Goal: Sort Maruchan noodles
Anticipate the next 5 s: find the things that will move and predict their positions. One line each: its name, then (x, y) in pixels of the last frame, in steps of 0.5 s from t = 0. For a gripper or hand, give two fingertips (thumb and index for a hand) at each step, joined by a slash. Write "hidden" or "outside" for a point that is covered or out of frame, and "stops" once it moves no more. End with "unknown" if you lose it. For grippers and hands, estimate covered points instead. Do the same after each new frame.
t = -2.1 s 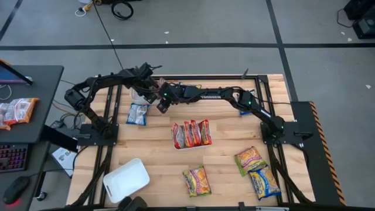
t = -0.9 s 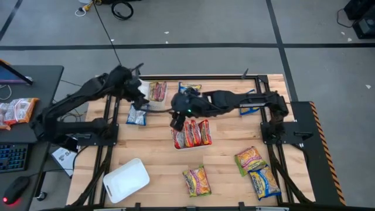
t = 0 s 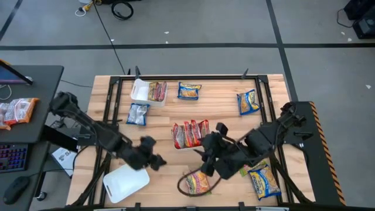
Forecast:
pink and green noodle packet: (197, 181) (197, 181) (197, 181) (197, 181) (201, 182) (204, 180) (203, 179) (202, 177) (185, 181) (172, 171) (152, 152)
robot's left gripper: (161, 160)/(168, 163) (177, 178)/(184, 180) (180, 189)/(187, 191) (183, 185)/(190, 187) (188, 188)/(196, 189) (193, 183)/(197, 183) (195, 180)/(196, 180) (198, 180)/(198, 180) (181, 182)/(181, 182) (169, 170)/(169, 170) (151, 153)/(151, 153)
robot's right gripper: (194, 149)/(198, 139) (199, 161)/(202, 151) (201, 167)/(203, 156) (200, 169)/(202, 158) (200, 168)/(203, 158) (200, 168)/(203, 158) (199, 168)/(203, 158) (199, 167)/(202, 157) (200, 166)/(203, 156) (201, 173)/(203, 162) (201, 170)/(202, 159)

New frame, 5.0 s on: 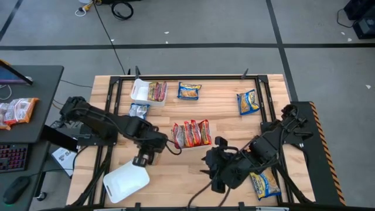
pink and green noodle packet: (152, 152) (142, 127) (143, 111) (144, 95) (150, 91) (153, 92) (153, 92) (151, 91) (146, 91) (143, 90) (142, 90)
hand on the left: outside outside outside outside (129, 207)/(125, 197) (145, 206)/(137, 200) (135, 205)/(128, 196) (126, 201)/(119, 190) (119, 203)/(113, 195) (107, 207)/(99, 203) (107, 208)/(94, 205)
robot's left gripper: (151, 153)/(151, 153) (142, 117)/(142, 117) (140, 89)/(140, 89) (135, 80)/(134, 80) (141, 81)/(141, 81) (160, 80)/(160, 80) (154, 84)/(154, 84) (144, 74)/(144, 74) (138, 84)/(138, 84) (125, 85)/(125, 85) (135, 85)/(134, 86)
robot's right gripper: (201, 170)/(202, 159) (193, 157)/(196, 147) (185, 131)/(188, 122) (184, 111)/(186, 101) (194, 102)/(195, 93) (208, 89)/(210, 79) (210, 85)/(213, 75) (211, 84)/(214, 76) (215, 89)/(218, 80) (217, 86)/(219, 77) (215, 79)/(220, 71)

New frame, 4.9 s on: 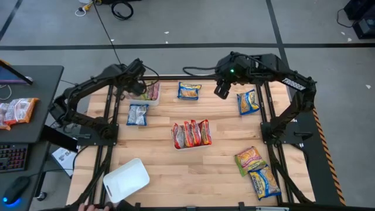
pink and green noodle packet: (142, 90) (141, 91) (140, 91) (140, 92) (140, 93) (141, 92) (138, 92) (139, 88) (141, 88) (144, 93) (145, 98)
white bin with pink noodle packets: (142, 93) (142, 93) (142, 93) (142, 93) (143, 95) (145, 96) (145, 97) (146, 94) (147, 93) (148, 98) (150, 101)
robot's left gripper: (132, 85)/(131, 86) (132, 80)/(134, 86) (131, 74)/(140, 69) (132, 92)/(139, 84) (136, 96)/(142, 89) (138, 85)/(139, 84) (140, 85)/(141, 86) (135, 85)/(136, 85) (143, 88)/(144, 88) (146, 95)/(146, 95) (149, 100)/(149, 100)
robot's right gripper: (215, 80)/(219, 72) (214, 70)/(218, 62) (210, 65)/(214, 57) (201, 71)/(203, 63) (200, 72)/(202, 65) (199, 69)/(201, 63) (195, 73)/(198, 67) (189, 83)/(194, 78) (189, 95)/(194, 91) (169, 111)/(173, 107) (160, 111)/(164, 107)

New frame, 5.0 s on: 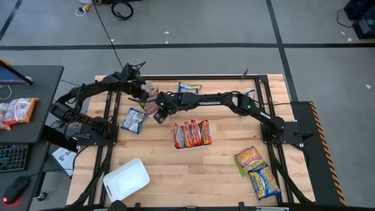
pink and green noodle packet: (145, 98) (145, 100) (146, 99) (146, 99) (146, 97) (148, 97) (150, 98) (150, 99) (152, 98) stops
robot's left gripper: (149, 100)/(149, 100) (150, 102)/(150, 103) (151, 101)/(154, 103) (138, 90)/(143, 96) (132, 90)/(136, 98) (138, 93)/(140, 100) (144, 93)/(145, 100) (144, 100)/(143, 106) (149, 103)/(149, 108) (150, 97)/(150, 106) (147, 91)/(149, 101)
robot's right gripper: (160, 111)/(164, 107) (163, 104)/(167, 101) (168, 99)/(172, 94) (167, 101)/(171, 97) (167, 102)/(171, 97) (171, 110)/(172, 104) (171, 112)/(172, 107) (168, 112)/(170, 106) (167, 109)/(169, 103) (173, 107)/(175, 101) (188, 105)/(191, 99)

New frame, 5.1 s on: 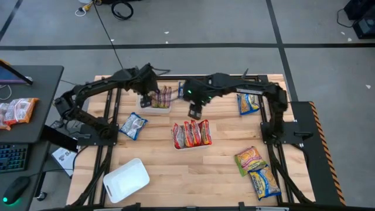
pink and green noodle packet: (250, 161) (250, 161) (250, 161) (237, 169) (232, 171) (229, 171) (227, 168) (224, 155) (222, 147) stops
robot's left gripper: (149, 90)/(151, 99) (162, 82)/(164, 92) (172, 97)/(174, 108) (167, 122)/(169, 132) (164, 125)/(166, 136) (163, 131)/(164, 143) (162, 135)/(162, 147) (165, 138)/(164, 150) (163, 141)/(162, 153) (157, 148)/(156, 159) (162, 133)/(161, 142)
robot's right gripper: (191, 109)/(194, 102) (222, 149)/(225, 142) (261, 163)/(263, 155) (233, 170)/(234, 163) (234, 187)/(238, 182) (232, 183)/(238, 182) (231, 182)/(236, 181) (230, 162)/(235, 160) (231, 154)/(237, 153) (226, 148)/(233, 149) (224, 150)/(228, 151)

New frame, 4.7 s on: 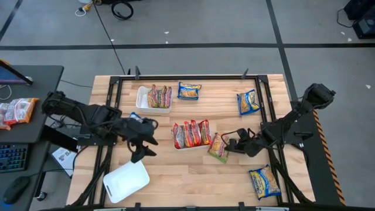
pink and green noodle packet: (221, 148) (218, 146) (214, 118) (210, 90) (187, 84) (178, 92) (178, 92) (176, 93) (161, 88) (147, 84) (148, 92)
white bin with red noodle packets: (192, 135) (190, 135) (186, 133) (182, 132) stops
robot's left gripper: (158, 144)/(157, 155) (164, 122)/(164, 131) (161, 95)/(163, 104) (155, 83)/(157, 92) (150, 83)/(153, 91) (164, 76)/(167, 83) (181, 82)/(183, 90) (184, 86)/(184, 91) (164, 78)/(163, 82) (149, 75)/(148, 79) (151, 88)/(149, 91)
robot's right gripper: (224, 148)/(230, 150) (221, 148)/(225, 149) (218, 140)/(218, 140) (216, 96)/(216, 96) (194, 85)/(194, 85) (189, 90)/(189, 90) (189, 90)/(189, 89) (186, 91)/(186, 90) (196, 80)/(197, 74) (206, 85)/(208, 80) (208, 91)/(210, 86)

